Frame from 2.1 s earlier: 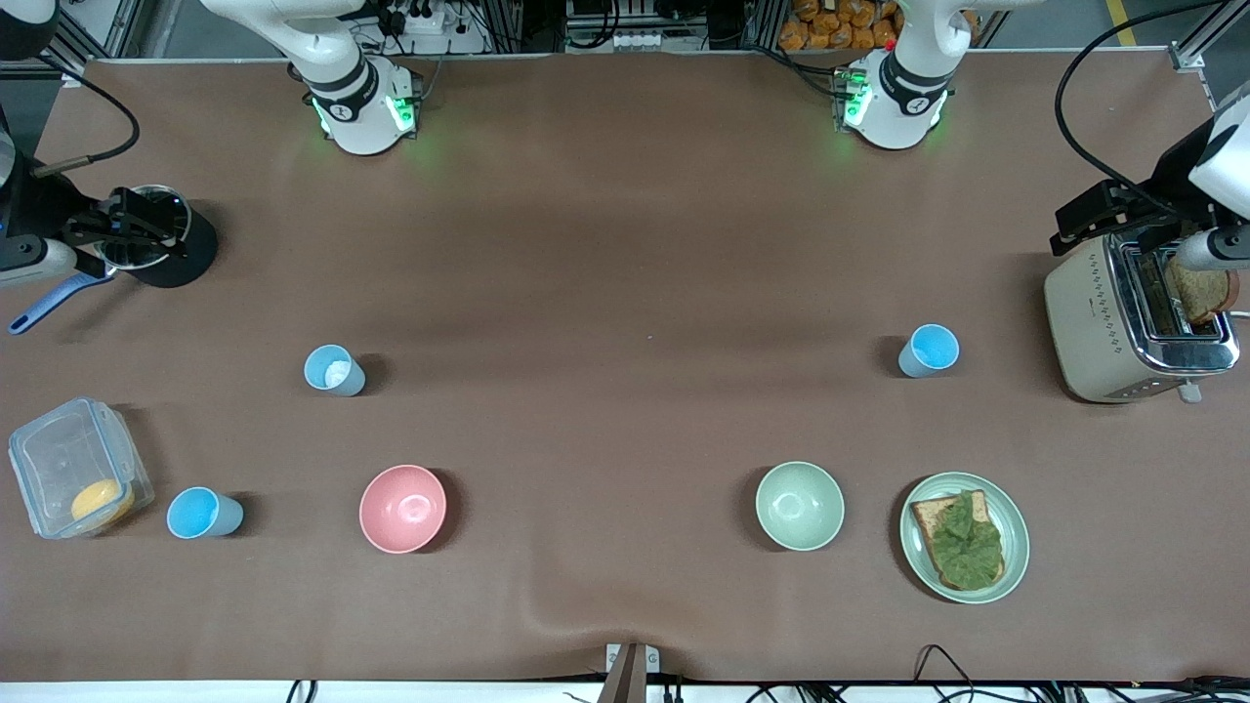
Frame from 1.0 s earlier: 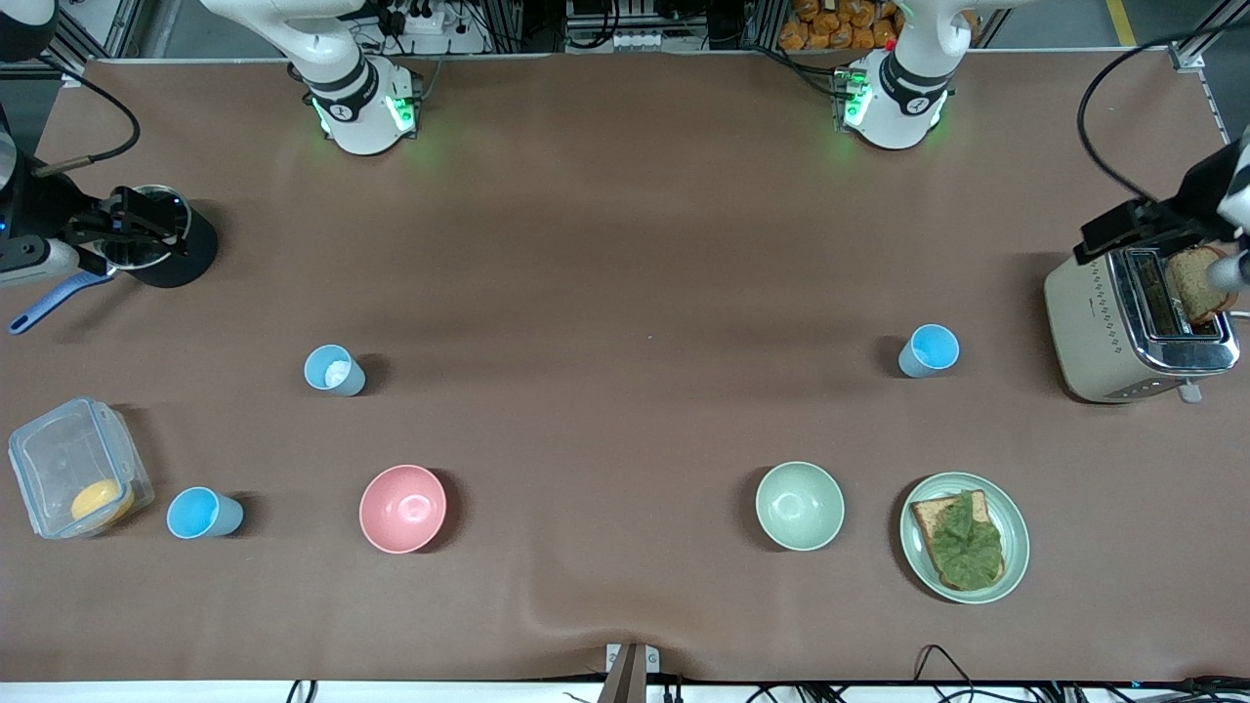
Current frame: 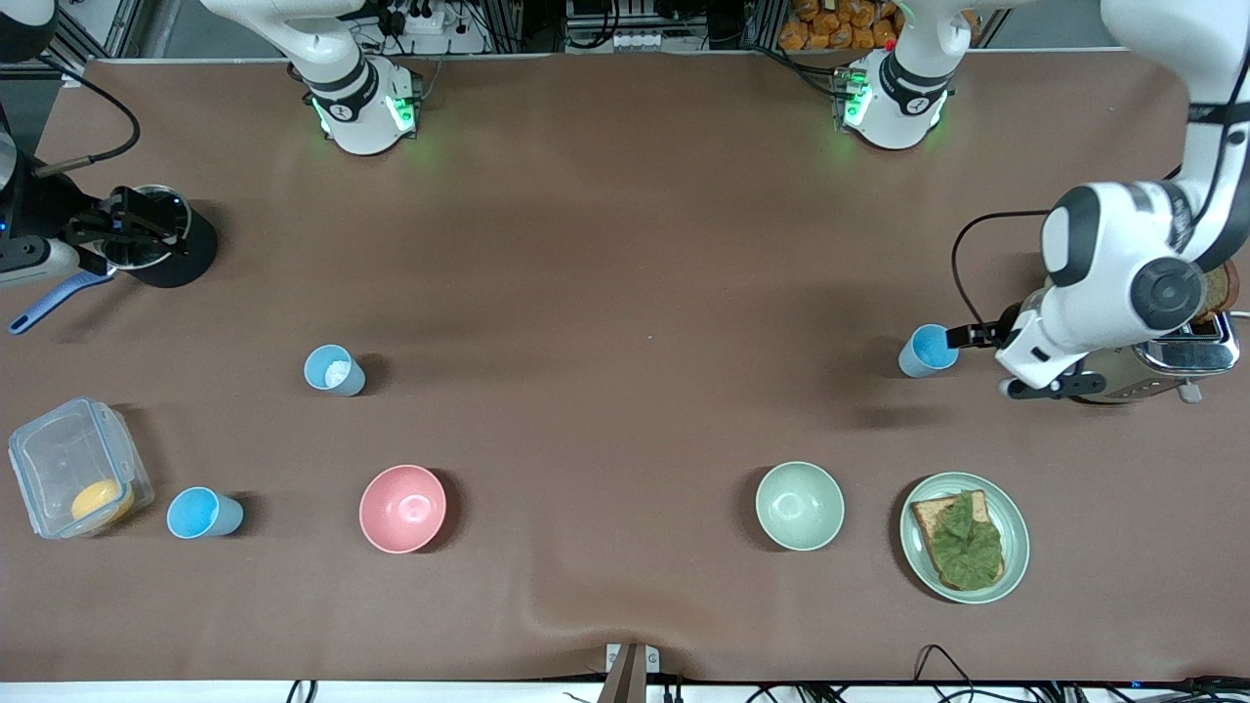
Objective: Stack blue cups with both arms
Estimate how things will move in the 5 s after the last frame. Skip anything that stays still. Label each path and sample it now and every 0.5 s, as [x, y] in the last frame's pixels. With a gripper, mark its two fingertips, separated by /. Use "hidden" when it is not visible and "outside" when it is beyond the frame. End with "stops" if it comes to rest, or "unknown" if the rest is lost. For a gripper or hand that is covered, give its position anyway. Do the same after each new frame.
bright blue cup: [928, 351] [928, 351] [928, 351] [934, 344] [952, 355] [963, 357] [968, 354] stops
robot's left gripper: [955, 343]/[1011, 338] [936, 353]/[989, 348] [928, 347]/[977, 343] [946, 352]/[959, 351] [972, 360]/[974, 360] [978, 361]/[980, 361] [996, 349]/[998, 349] stops
robot's right gripper: [108, 267]/[182, 250] [108, 267]/[182, 250] [109, 266]/[182, 249] [109, 265]/[182, 249] [109, 265]/[182, 249] [108, 266]/[180, 250] [164, 297]/[228, 283] [220, 363]/[276, 353] [253, 369]/[305, 361] [280, 373]/[327, 367] [300, 372]/[317, 370]

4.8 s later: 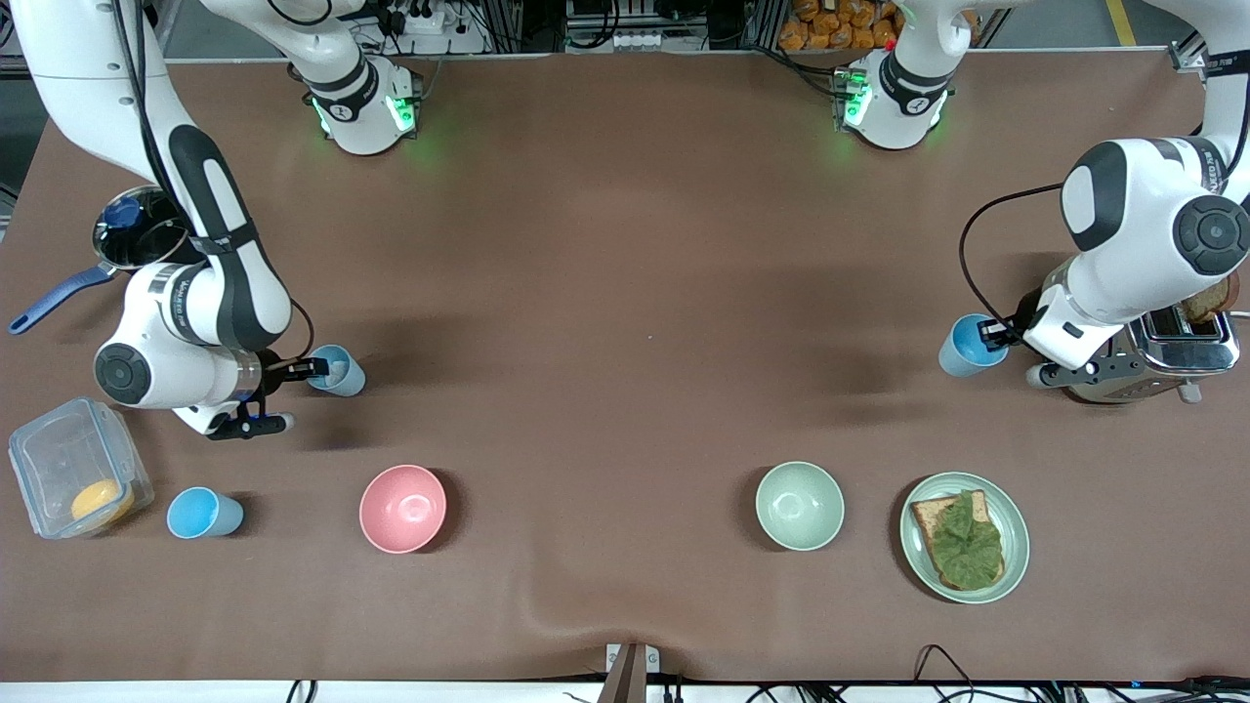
blue cup with white interior patch: [334, 371] [331, 368] [395, 358] [468, 348] [521, 352] [575, 356] [617, 359] stops
bright blue cup: [973, 346] [973, 346] [968, 344] [962, 342] [937, 335] [911, 329] [878, 327] [792, 339] [710, 340] [668, 341] [635, 343]
robot's left gripper: [990, 347]/[992, 347] [990, 347]/[992, 347] [985, 346]/[987, 346] [981, 343]/[983, 343] [959, 338]/[961, 338] [934, 330]/[936, 330] [897, 328]/[899, 328] [807, 338]/[809, 338] [722, 337]/[724, 336] [656, 338]/[658, 337] [631, 331]/[632, 331]
robot's right gripper: [292, 373]/[323, 368] [308, 370]/[310, 370] [325, 357]/[327, 357] [450, 345]/[452, 345] [571, 339]/[573, 339] [593, 354]/[602, 354] [545, 367]/[589, 373] [367, 332]/[426, 328] [201, 271]/[275, 259] [121, 288]/[199, 279] [105, 304]/[179, 297]

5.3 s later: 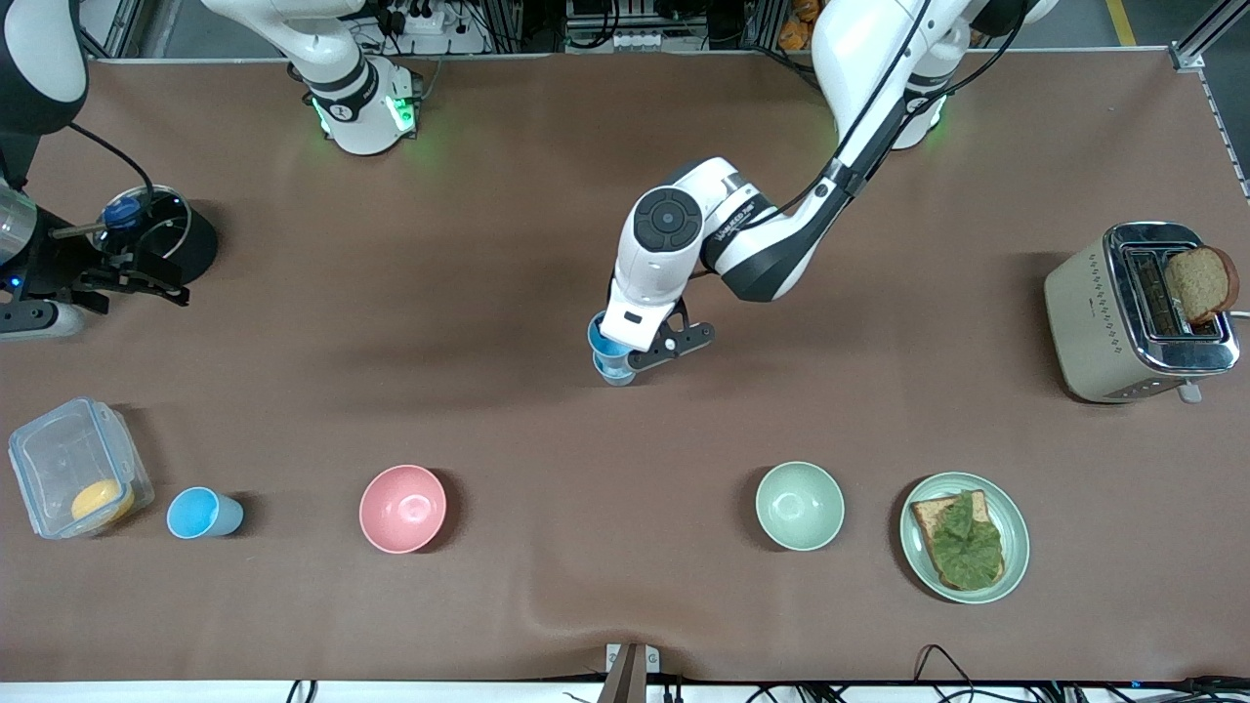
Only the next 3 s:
robot's left gripper: [630, 334]/[631, 334] [617, 352]/[645, 340] [731, 383]/[788, 356] [880, 374]/[943, 351] [922, 337]/[990, 320] [1017, 287]/[1093, 277] [1050, 250]/[1133, 246]

